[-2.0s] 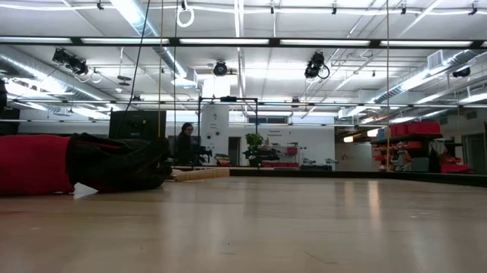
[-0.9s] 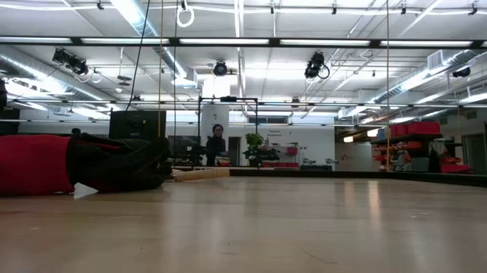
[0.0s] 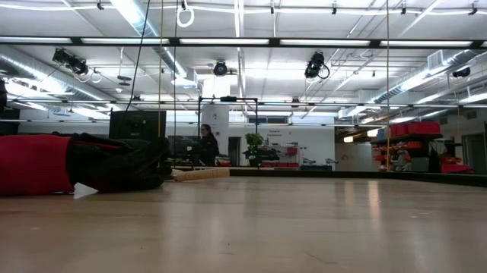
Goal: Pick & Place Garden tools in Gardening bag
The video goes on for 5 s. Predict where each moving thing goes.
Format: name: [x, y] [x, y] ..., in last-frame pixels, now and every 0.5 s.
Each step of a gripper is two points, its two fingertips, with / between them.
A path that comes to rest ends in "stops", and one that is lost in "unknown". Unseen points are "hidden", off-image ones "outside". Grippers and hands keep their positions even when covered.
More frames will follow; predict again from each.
robot's left gripper: outside outside outside outside outside outside outside outside outside outside [199, 18]/[203, 6]
robot's right gripper: outside outside outside outside outside outside outside/[328, 1] outside outside outside outside

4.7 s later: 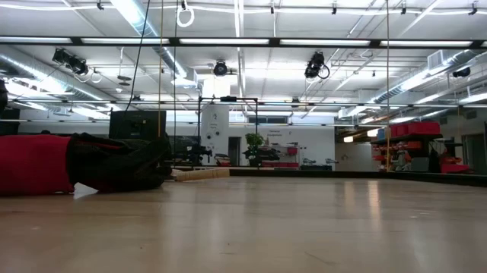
robot's left gripper: outside [190, 31]/[193, 21] [178, 50]/[179, 43] [182, 94]/[181, 91] [182, 125]/[180, 124] [183, 131]/[180, 131] [164, 155]/[160, 156] [170, 160]/[166, 161] [174, 159]/[171, 161] [194, 142]/[193, 143] [199, 140]/[199, 141]
robot's right gripper: outside outside outside outside outside/[343, 3] outside/[340, 6] [334, 3]/[335, 13] [330, 10]/[331, 18] [333, 14]/[334, 22] [334, 15]/[334, 23] [326, 6]/[328, 15]

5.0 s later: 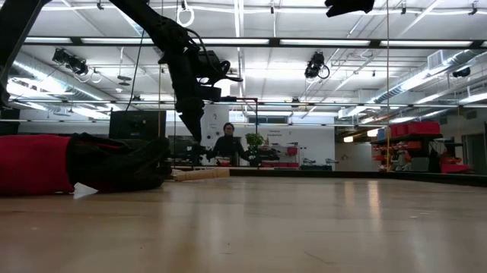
robot's left gripper: [200, 140]/[199, 141] [205, 139]/[205, 139] [205, 138]/[205, 139] [200, 142]/[192, 142] [192, 149]/[183, 149] [184, 158]/[175, 157] [182, 158]/[174, 157] [185, 150]/[176, 151] [173, 163]/[164, 164] [167, 170]/[157, 172] [167, 174]/[157, 177]

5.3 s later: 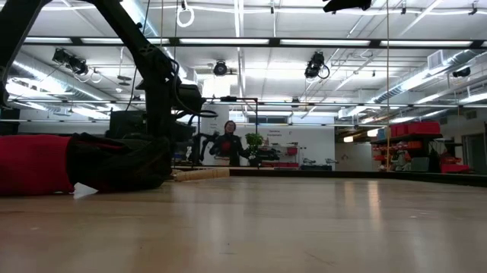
hand rake with wooden handle: [185, 174] [185, 174] [186, 168] [208, 131] [228, 99] [235, 83] [243, 65] [245, 49] [239, 34] [230, 16] [232, 5]
robot's left gripper: [165, 175]/[157, 177] [163, 175]/[159, 176] [162, 170]/[158, 170] [196, 133]/[195, 133] [217, 107]/[217, 107] [221, 93]/[220, 92] [234, 78]/[233, 76] [231, 58]/[230, 56] [224, 56]/[223, 54] [222, 38]/[222, 35] [234, 16]/[234, 12]

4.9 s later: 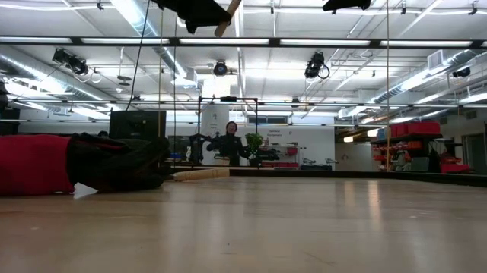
robot's left gripper: [231, 23]/[231, 19] [237, 5]/[237, 0] outside outside outside outside outside [236, 7]/outside [236, 4]/outside outside outside
robot's right gripper: outside/[324, 8] outside/[324, 8] outside outside outside outside outside outside [272, 0]/outside [266, 5]/outside outside

